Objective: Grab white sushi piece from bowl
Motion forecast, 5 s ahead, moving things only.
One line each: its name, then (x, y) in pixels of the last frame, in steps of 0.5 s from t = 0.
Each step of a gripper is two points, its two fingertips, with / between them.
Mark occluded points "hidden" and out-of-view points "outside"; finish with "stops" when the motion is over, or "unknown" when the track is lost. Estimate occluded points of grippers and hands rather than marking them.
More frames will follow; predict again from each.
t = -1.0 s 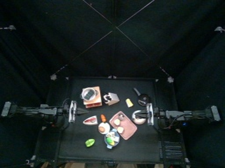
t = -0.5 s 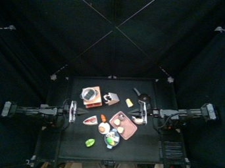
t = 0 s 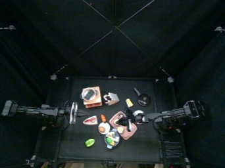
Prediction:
robot's left gripper: (88, 115)/(88, 115) (93, 118)/(93, 118) stops
robot's right gripper: (117, 124)/(117, 124) (112, 131)/(112, 131) (110, 138)/(110, 131) (108, 136)/(108, 129) (108, 136)/(108, 129) (108, 137)/(108, 130) (108, 135)/(108, 131) (109, 138)/(110, 131) stops

